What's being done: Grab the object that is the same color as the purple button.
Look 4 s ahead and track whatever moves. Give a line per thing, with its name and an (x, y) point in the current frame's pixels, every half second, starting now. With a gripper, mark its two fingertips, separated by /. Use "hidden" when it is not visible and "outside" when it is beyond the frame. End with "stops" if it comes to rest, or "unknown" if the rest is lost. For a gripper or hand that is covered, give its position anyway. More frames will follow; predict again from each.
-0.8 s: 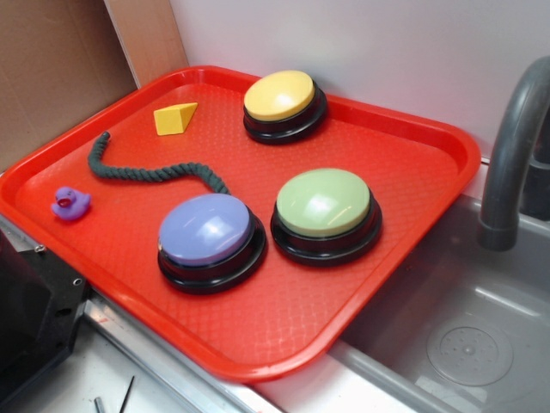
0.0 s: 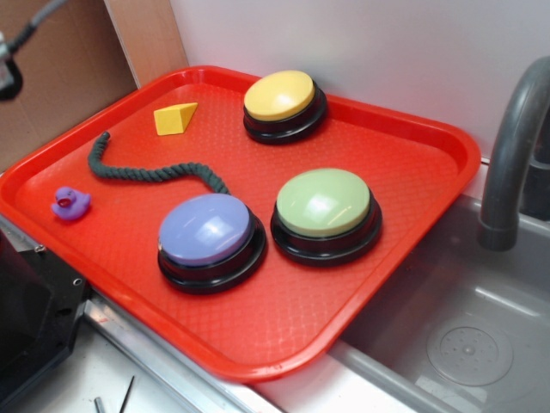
purple rubber duck: (70, 204) (70, 204) (70, 204) (70, 204) (59, 218) (61, 218) (64, 222) (33, 149) (15, 105)
robot's right gripper: outside/(22, 89) (4, 138)/(28, 162) (33, 154)/(64, 180) (77, 185)/(108, 212) (69, 203)/(103, 226) (65, 205)/(100, 228) (73, 213)/(98, 231) (64, 179)/(87, 196) (15, 62)/(42, 74)

